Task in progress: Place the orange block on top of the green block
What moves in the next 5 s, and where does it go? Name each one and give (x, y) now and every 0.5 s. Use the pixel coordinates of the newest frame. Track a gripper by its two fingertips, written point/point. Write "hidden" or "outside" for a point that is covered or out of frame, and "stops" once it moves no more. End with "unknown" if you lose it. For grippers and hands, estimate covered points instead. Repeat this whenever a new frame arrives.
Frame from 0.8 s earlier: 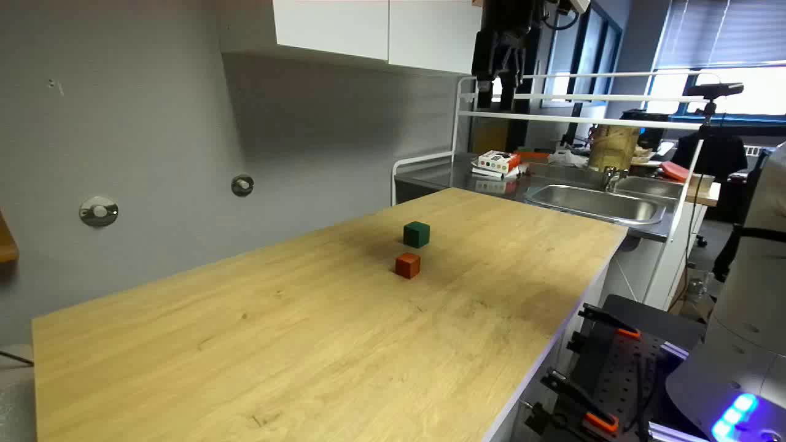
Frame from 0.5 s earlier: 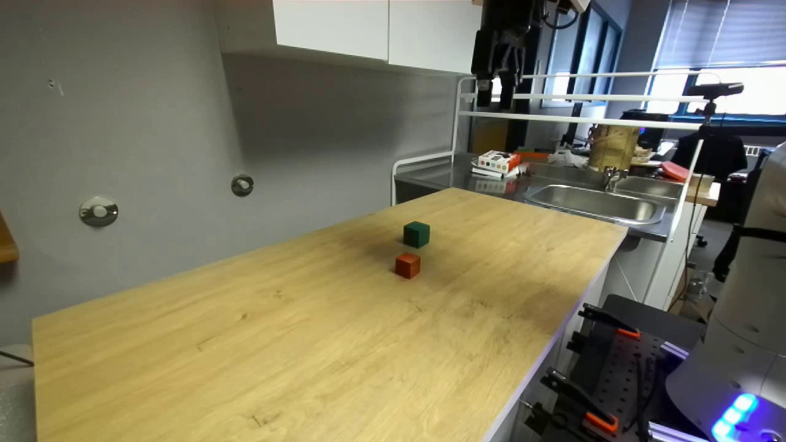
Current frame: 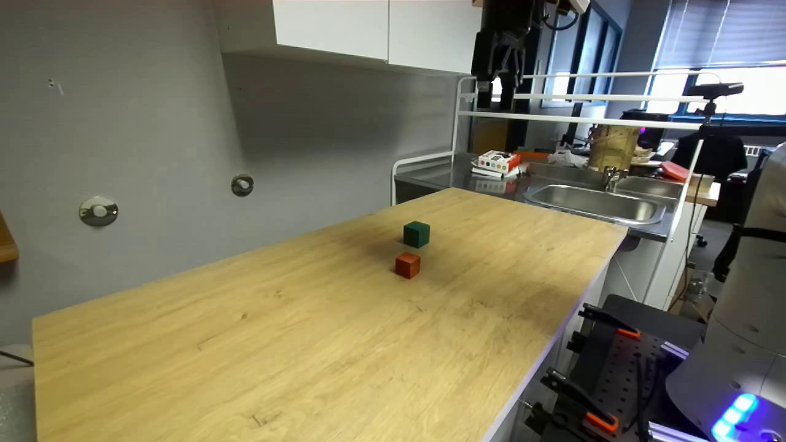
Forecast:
orange block: (408, 265) (408, 265) (408, 265) (408, 265) (408, 265) (404, 249) (400, 230) (399, 211) (410, 205) (418, 213) (420, 219)
gripper: (505, 110)/(486, 108) (481, 139)/(458, 140) (448, 187)/(421, 189) (427, 223)/(400, 227) (423, 248)/(396, 257) (420, 263)/(403, 271) (410, 249)/(398, 254) (406, 210)/(394, 213) (419, 205)/(407, 207) (427, 216)/(415, 219) (429, 219)/(415, 222)

